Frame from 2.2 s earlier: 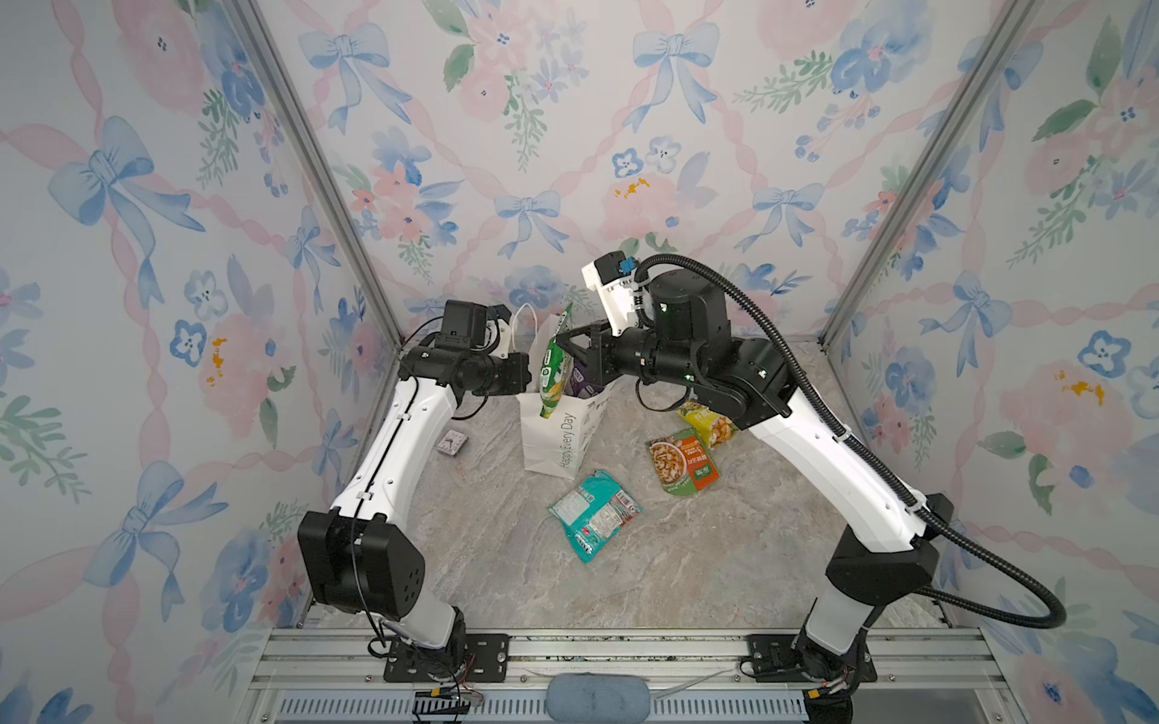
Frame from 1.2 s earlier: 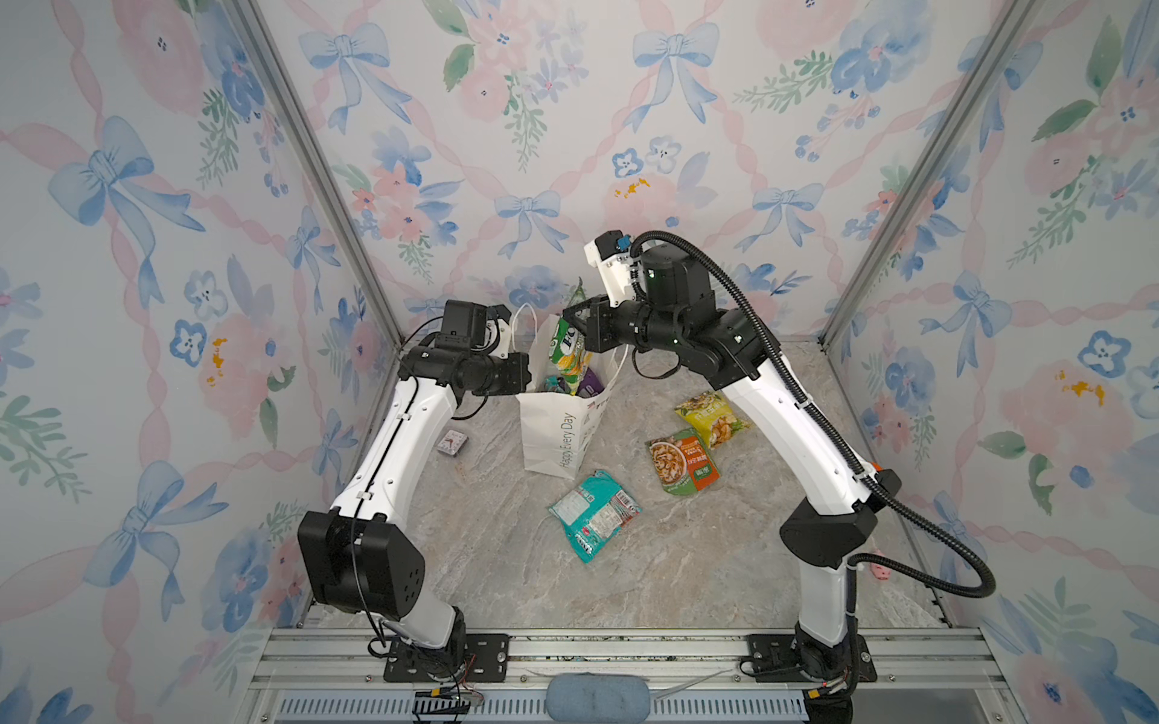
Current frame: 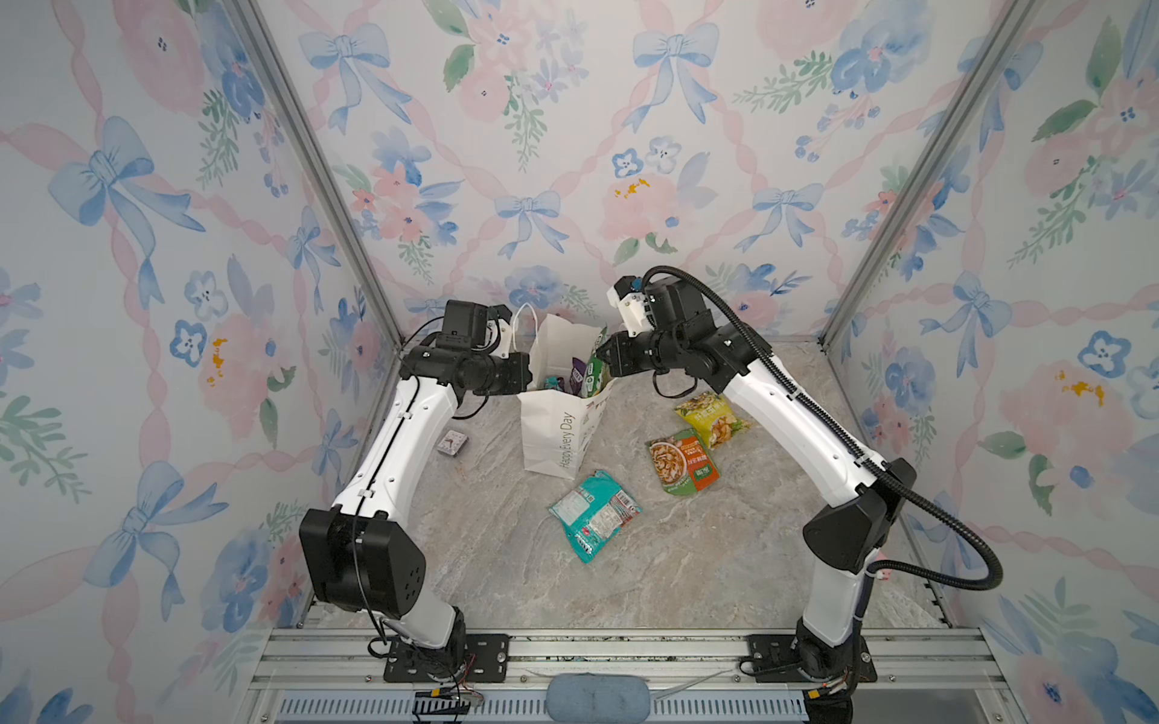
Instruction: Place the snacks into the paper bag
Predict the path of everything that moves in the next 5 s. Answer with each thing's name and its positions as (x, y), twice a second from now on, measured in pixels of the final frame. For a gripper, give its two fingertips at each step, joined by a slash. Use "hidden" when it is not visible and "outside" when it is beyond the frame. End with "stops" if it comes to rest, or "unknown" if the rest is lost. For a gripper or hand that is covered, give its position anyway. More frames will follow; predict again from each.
green snack packet: (596, 371) (585, 367) (569, 387) stops
robot's right gripper: (599, 353)/(600, 353) (583, 340)/(584, 340) (551, 350)/(579, 343) (558, 355)/(591, 346) (581, 366)/(604, 358) (623, 421)/(647, 402) (630, 486)/(656, 476) (614, 508)/(639, 499) (607, 507)/(634, 496) (610, 502)/(618, 499) (618, 498)/(619, 497)

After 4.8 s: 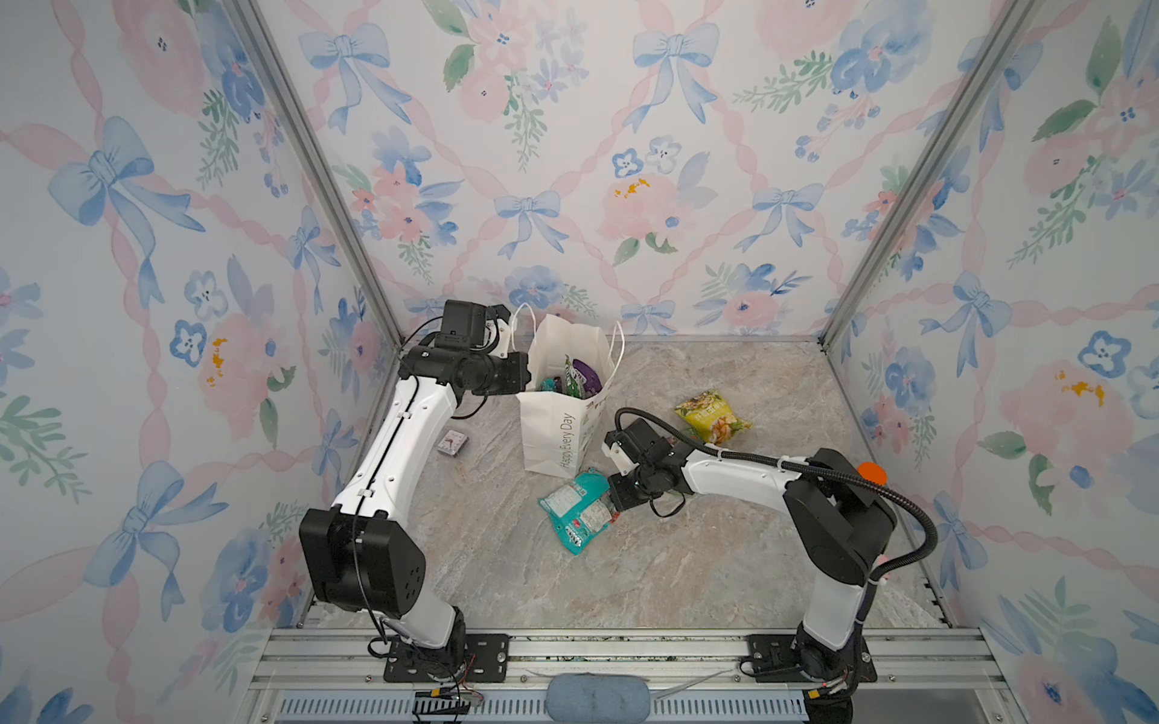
teal snack pouch: (585, 509) (603, 489) (625, 462) (628, 456) (620, 430) (596, 382) (580, 352) (576, 350) (573, 347) (572, 352) (574, 358)
robot's right gripper: (613, 499)/(614, 498) (628, 481)/(629, 480) (640, 456)/(641, 456) (650, 449)/(651, 449) (649, 428)/(650, 428) (607, 380)/(608, 379) (609, 337)/(610, 336) (597, 338)/(598, 337) (595, 316)/(596, 315) (595, 339)/(596, 339) (597, 347)/(598, 346)

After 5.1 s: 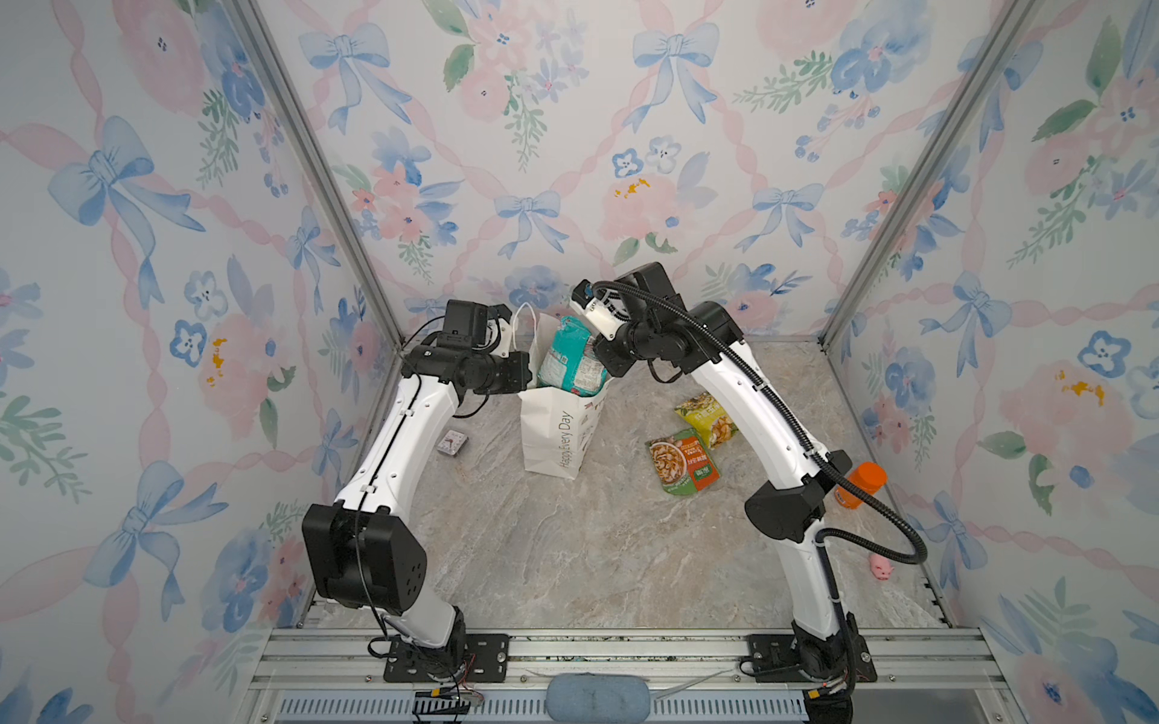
teal snack pouch: (574, 358) (569, 364) (570, 368) (571, 373) stops
robot's right gripper: (596, 345)/(597, 344) (584, 351)/(585, 350) (566, 368)/(579, 355) (551, 344)/(572, 326) (551, 367)/(570, 352) (550, 377)/(567, 365) (543, 377)/(563, 363) (546, 328)/(573, 309) (646, 380)/(674, 371) (712, 446)/(736, 455) (704, 456)/(724, 466)

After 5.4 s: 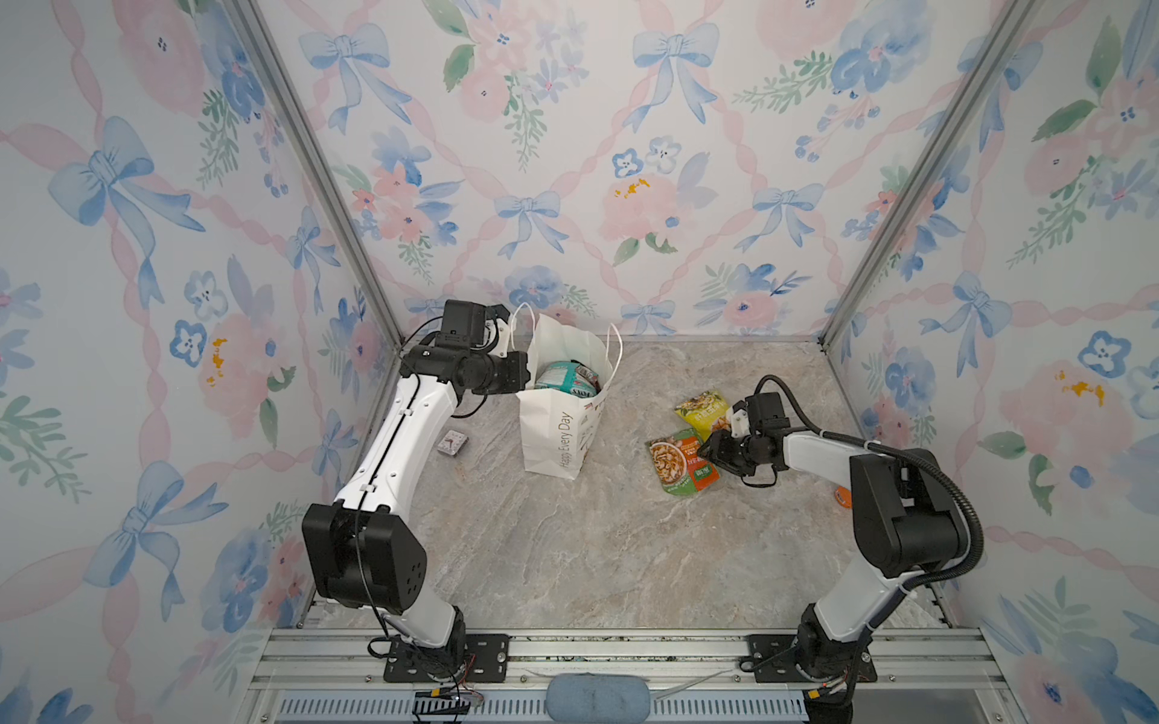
orange and green snack packet: (681, 463) (670, 462) (674, 446) (672, 427) (653, 423) (623, 430) (596, 408) (573, 363) (556, 346) (554, 352) (566, 368)
robot's right gripper: (697, 454)/(713, 462) (694, 462)/(695, 462) (680, 433)/(681, 434) (678, 418)/(679, 418) (662, 407)/(663, 407) (631, 426)/(632, 425) (596, 398)/(597, 397) (574, 341)/(575, 341) (564, 333)/(565, 333) (571, 345)/(572, 345) (577, 343)/(585, 344)

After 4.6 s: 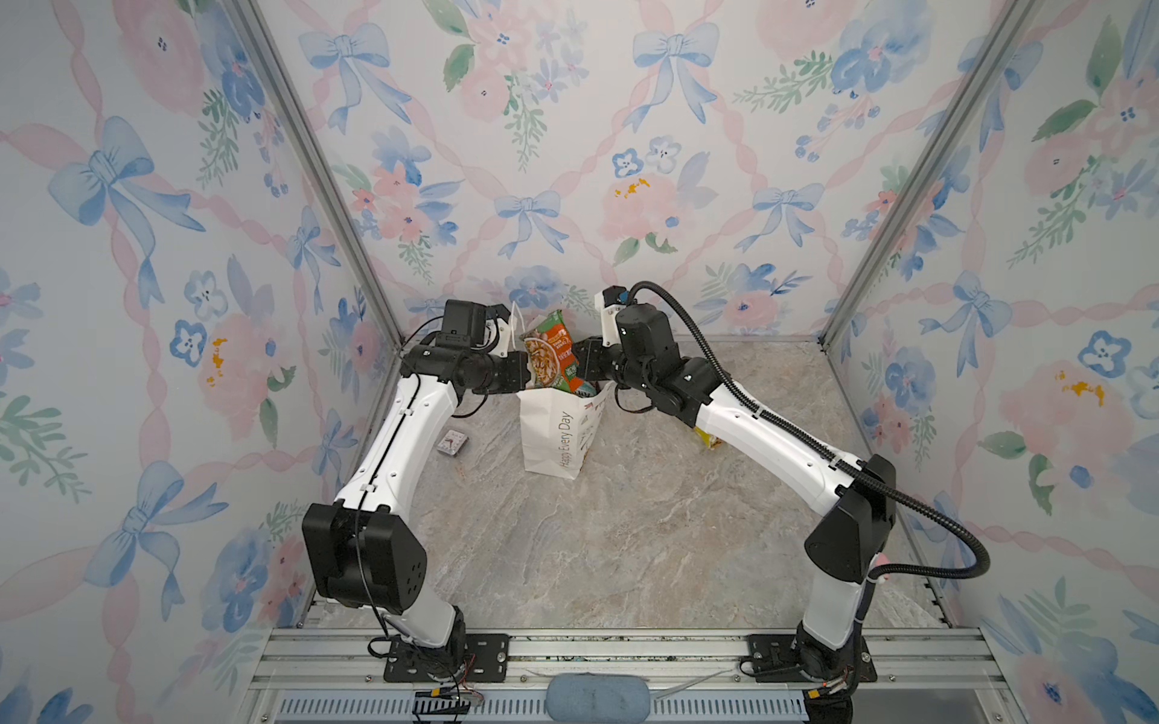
orange and green snack packet: (554, 353) (568, 370) (567, 374) (567, 375) (567, 375) (567, 375) (567, 375) (567, 375) (567, 375) (567, 375) hidden
yellow snack packet: (712, 418) (712, 418) (712, 418) (712, 418) (712, 418) (712, 418) (712, 418) (706, 423) (698, 428) (682, 426) (652, 411)
robot's right gripper: (574, 347)/(575, 347) (578, 344)/(586, 345) (575, 343)/(594, 344) (648, 343)/(678, 340) (726, 387)/(757, 399) (721, 387)/(755, 398) (716, 405)/(742, 412) (719, 413)/(719, 414) (714, 422)/(715, 422) (701, 414)/(702, 414) (677, 402)/(678, 402)

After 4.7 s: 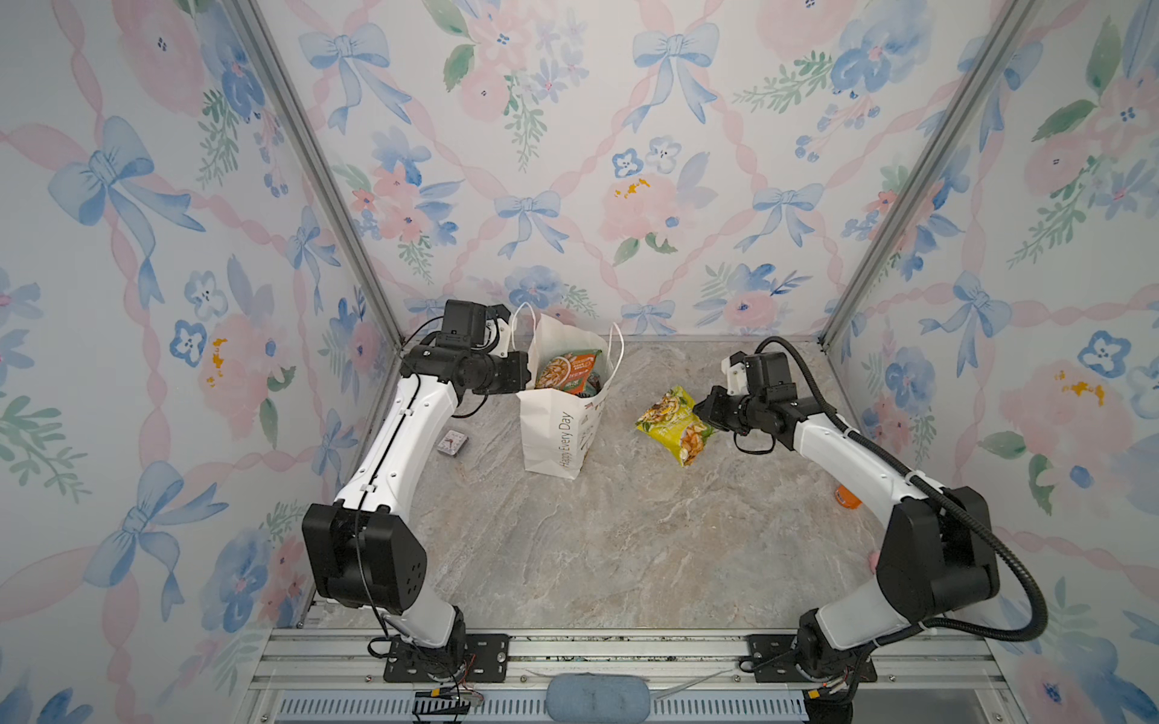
yellow snack packet: (675, 425) (631, 399) (586, 372) (562, 346) (567, 319) (556, 349) (557, 350) (557, 351) (558, 353) (559, 359) (559, 365)
robot's right gripper: (693, 410)/(694, 410) (665, 394)/(665, 395) (609, 365)/(610, 365) (578, 324)/(579, 324) (594, 311)/(595, 311) (570, 335)/(583, 338) (558, 327)/(587, 327) (564, 345)/(593, 341) (548, 341)/(567, 335) (560, 356)/(579, 351) (556, 359)/(577, 354)

